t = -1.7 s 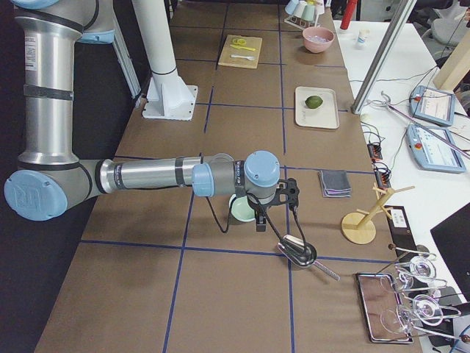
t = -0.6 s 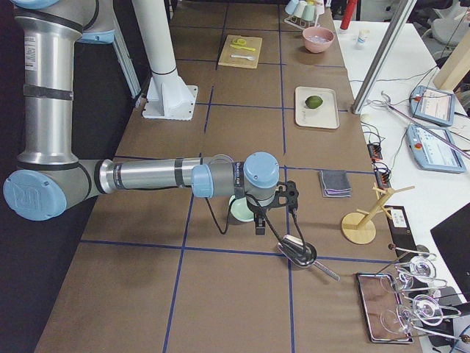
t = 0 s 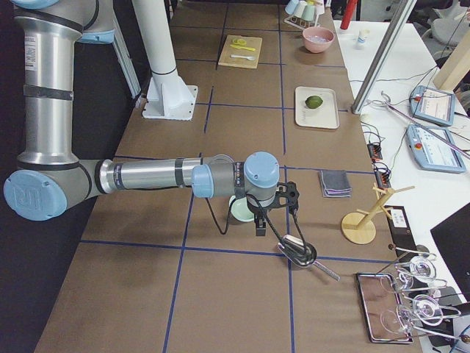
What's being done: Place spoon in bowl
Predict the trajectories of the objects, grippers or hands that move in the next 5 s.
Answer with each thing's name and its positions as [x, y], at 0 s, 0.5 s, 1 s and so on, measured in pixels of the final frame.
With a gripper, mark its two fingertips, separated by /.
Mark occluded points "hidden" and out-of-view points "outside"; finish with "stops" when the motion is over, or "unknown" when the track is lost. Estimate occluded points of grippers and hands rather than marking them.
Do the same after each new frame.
light green bowl: [245, 207] [245, 207] [245, 207] [245, 207] [245, 207] [245, 207] [246, 205] [255, 193] [265, 175] [271, 148] [265, 119]
robot's right gripper: [258, 205]/[260, 230] [264, 200]/[266, 225] [262, 198]/[262, 222] [259, 204]/[258, 226] [255, 203]/[253, 225] [252, 207]/[250, 228] [252, 212]/[250, 225] [254, 213]/[254, 214] [265, 186]/[265, 187] [275, 135]/[274, 135] [261, 103]/[261, 103]

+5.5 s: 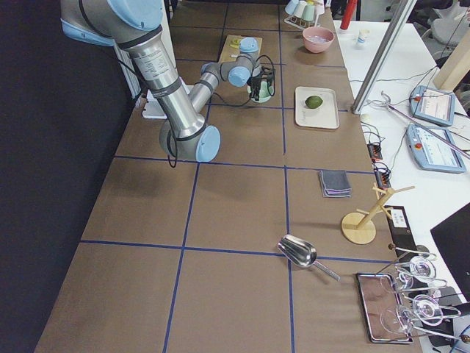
robot's left gripper: outside outside outside outside outside [262, 4]/[262, 10] [254, 26]/[254, 33] [250, 40]/[250, 48] [245, 48]/[245, 55] [243, 51]/[243, 59] [243, 53]/[243, 59]
robot's right gripper: [257, 100]/[257, 100] [255, 103]/[255, 104] [255, 104]/[254, 105] [256, 99]/[253, 108] [257, 95]/[253, 108] [259, 93]/[255, 105] [272, 99]/[270, 113] [281, 113]/[282, 128] [282, 120]/[284, 136] [282, 124]/[284, 140] [282, 124]/[285, 140]

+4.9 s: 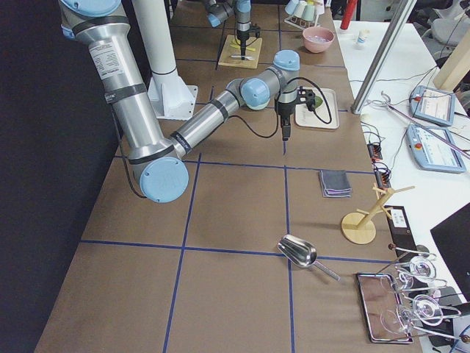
white plastic spoon: [243, 57] [243, 57] [243, 57] [243, 57] [243, 57] [243, 56] [243, 56] [245, 61] [252, 79] [252, 88] [251, 93]
robot's left gripper: [243, 53]/[243, 59] [243, 53]/[243, 59] [243, 53]/[243, 59] [243, 55]/[243, 59] [243, 56]/[243, 58] [242, 54]/[242, 56] [240, 50]/[240, 51] [244, 59]/[244, 61] [251, 80]/[252, 81] [251, 89]/[252, 91] [249, 90]/[250, 94]
robot's right gripper: [282, 124]/[285, 140] [283, 124]/[285, 140] [282, 126]/[284, 142] [282, 127]/[284, 143] [282, 127]/[284, 143] [282, 126]/[284, 143] [279, 141]/[282, 159] [265, 176]/[270, 197] [254, 197]/[258, 221] stops

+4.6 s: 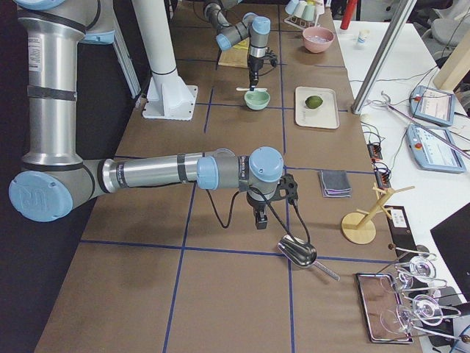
robot's left gripper: [251, 90]/[251, 91] [249, 89]/[250, 95] [250, 84]/[252, 92] [256, 59]/[257, 67] [265, 30]/[264, 37] [270, 1]/[268, 8] outside outside stops
robot's right gripper: [254, 198]/[258, 223] [255, 198]/[260, 222] [254, 201]/[258, 226] [253, 213]/[256, 239] [254, 233]/[255, 261] [260, 230]/[261, 258] [259, 223]/[259, 250] [258, 225]/[257, 252] [256, 230]/[255, 257] stops

